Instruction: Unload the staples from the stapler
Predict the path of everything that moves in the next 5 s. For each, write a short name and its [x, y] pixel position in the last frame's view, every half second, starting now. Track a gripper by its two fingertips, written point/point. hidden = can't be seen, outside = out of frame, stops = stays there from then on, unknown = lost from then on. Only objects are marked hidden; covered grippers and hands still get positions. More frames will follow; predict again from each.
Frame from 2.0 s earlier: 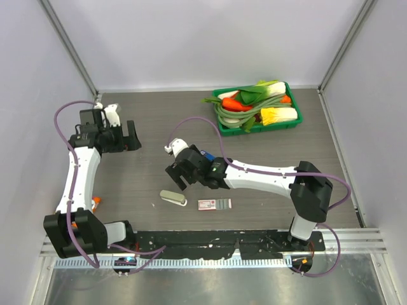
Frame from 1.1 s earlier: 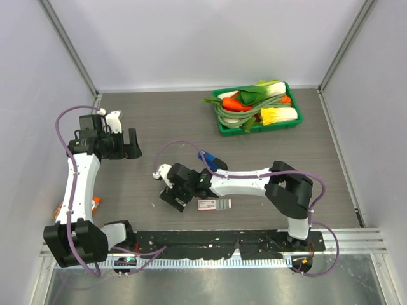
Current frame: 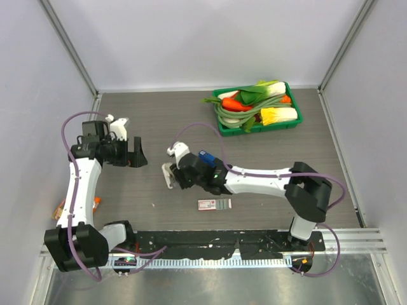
beige stapler: [169, 175] [170, 165] [172, 165] [175, 169] [178, 170] [186, 174] [193, 179] [192, 175] [185, 167] [177, 155] [170, 156]
robot's left gripper: [127, 160]/[147, 162] [148, 166]/[162, 174] [155, 173]/[165, 185] [159, 172]/[168, 185] [165, 180]/[167, 182] [168, 178]/[169, 181] [172, 173]/[173, 175] [172, 168]/[173, 170] [165, 158]/[170, 164] [146, 145]/[164, 156] [127, 139]/[147, 144]
robot's right gripper: [177, 179]/[183, 173] [177, 170]/[184, 167] [177, 171]/[184, 168] [179, 175]/[186, 173] [182, 179]/[189, 177] [192, 187]/[198, 185] [199, 188]/[205, 185] [198, 187]/[204, 184] [186, 176]/[192, 172] [178, 165]/[185, 162] [169, 161]/[176, 157]

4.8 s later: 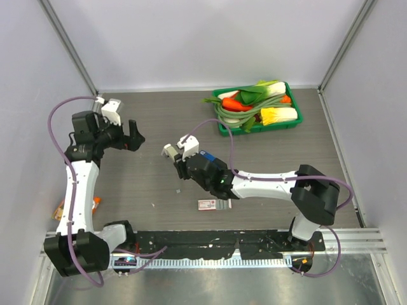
beige stapler: [172, 154] [166, 161] [164, 165] [167, 169] [163, 172] hidden hidden [161, 177] stops
blue stapler: [212, 163] hidden hidden [212, 163] [212, 163] [212, 163] [212, 163] [212, 163] [212, 163] [213, 161] [208, 153]
robot's left gripper: [124, 133]/[145, 138] [127, 147]/[146, 152] [139, 154]/[157, 162] [127, 149]/[147, 156] [117, 135]/[140, 138] [125, 140]/[146, 143] [135, 147]/[155, 151] [148, 147]/[167, 154] [165, 157]/[181, 168] [168, 158]/[183, 170] [173, 162]/[187, 174]
robot's right gripper: [175, 163]/[182, 160] [174, 170]/[181, 165] [168, 167]/[174, 163] [167, 170]/[173, 166] [165, 175]/[171, 171] [161, 177]/[167, 174] [155, 183]/[171, 175] [188, 150]/[207, 143] [210, 162]/[226, 154] [216, 164]/[222, 161] [211, 157]/[217, 156]

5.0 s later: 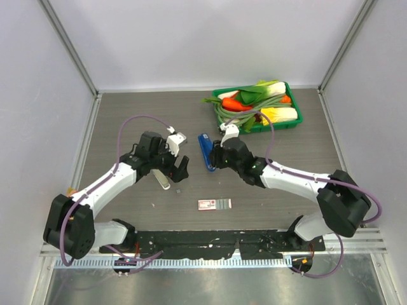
blue stapler: [207, 152] [198, 151] [197, 154] [198, 153] [200, 155] [207, 159] [215, 167] [219, 170] [216, 168] [205, 161] [197, 159]
robot's left gripper: [175, 163]/[188, 175] [183, 167]/[194, 180] [187, 167]/[196, 178] [189, 168]/[197, 178] [192, 170]/[195, 174] [192, 165]/[194, 168] [195, 163]/[197, 166] [199, 163]/[200, 165] [194, 149]/[199, 157] [181, 139]/[190, 148] [166, 137]/[177, 144]
robot's right gripper: [209, 157]/[215, 156] [197, 157]/[203, 156] [198, 161]/[204, 161] [197, 160]/[202, 160] [200, 163]/[206, 163] [212, 173]/[217, 173] [225, 185]/[230, 183] [231, 191]/[236, 189] [224, 178]/[230, 176] [209, 152]/[215, 150] [196, 159]/[202, 155]

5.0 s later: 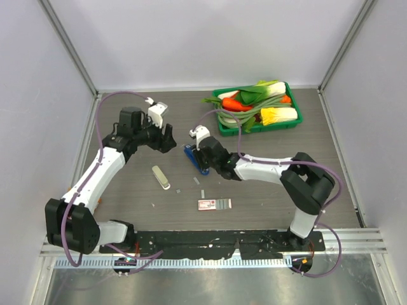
blue stapler: [196, 159] [190, 158] stops
grey staple strip: [203, 194] [203, 194] [203, 194] hidden hidden hidden hidden hidden [197, 156] [192, 154] [186, 152]
robot's left gripper: [165, 137]/[177, 144] [164, 141]/[176, 149] [163, 144]/[176, 151] [163, 144]/[175, 151] [163, 144]/[175, 151] [162, 145]/[175, 152] [160, 146]/[172, 154] [161, 144]/[172, 153] [185, 157]/[189, 164] [189, 160]/[188, 166] [189, 162]/[187, 168]
robot's right gripper: [196, 159]/[201, 156] [185, 158]/[191, 152] [192, 157]/[206, 148] [202, 197]/[215, 188] [198, 195]/[209, 189] [199, 195]/[207, 191] [202, 192]/[205, 190] [206, 182]/[208, 182] [199, 158]/[201, 158] [190, 157]/[192, 157] [186, 153]/[188, 153]

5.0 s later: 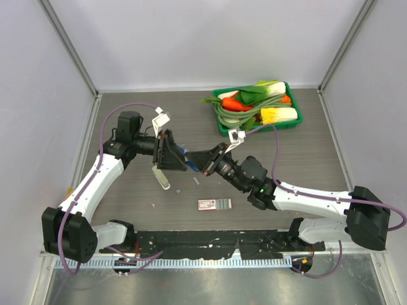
grey staple strip: [186, 152] [183, 153] [184, 152] [186, 151] [184, 151] [185, 152] [189, 156] [186, 158] [184, 168] [185, 180] [186, 182]
robot's left gripper: [189, 162]/[187, 168] [189, 161]/[188, 164] [189, 161]/[188, 164] [189, 162]/[188, 164] [189, 160]/[189, 161] [189, 160]/[189, 161] [190, 162]/[190, 163] [186, 163]/[186, 165] [182, 181]/[182, 184] [180, 186]/[180, 189] [183, 184]/[183, 187]
robot's right gripper: [186, 153]/[187, 153] [183, 155]/[184, 155] [185, 154]/[186, 154] [186, 153]/[188, 152] [184, 152]/[185, 152] [185, 151]/[186, 151] [192, 156]/[193, 155] [197, 159]/[203, 156] [195, 161]/[203, 148] [195, 181]/[198, 167] [188, 187]/[189, 175]

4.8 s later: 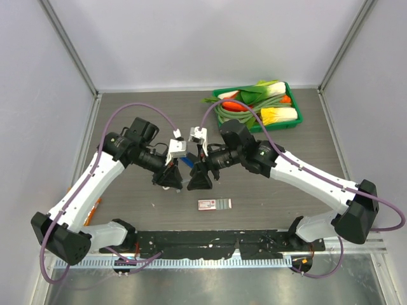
robot's left gripper: [183, 184]/[183, 187] [184, 185]/[184, 187] [184, 182]/[184, 185] [184, 182]/[184, 185] [182, 170]/[184, 184] [181, 170]/[186, 184] [186, 174]/[192, 186] [185, 178]/[192, 188] stops
robot's right gripper: [188, 187]/[190, 174] [186, 183]/[187, 175] [185, 183]/[187, 177] [186, 180]/[187, 177] [192, 182]/[192, 179] [221, 185]/[223, 183] [225, 194]/[228, 193] [218, 196]/[221, 196] [217, 199]/[220, 199] [216, 205]/[220, 204] [217, 204]/[220, 203]

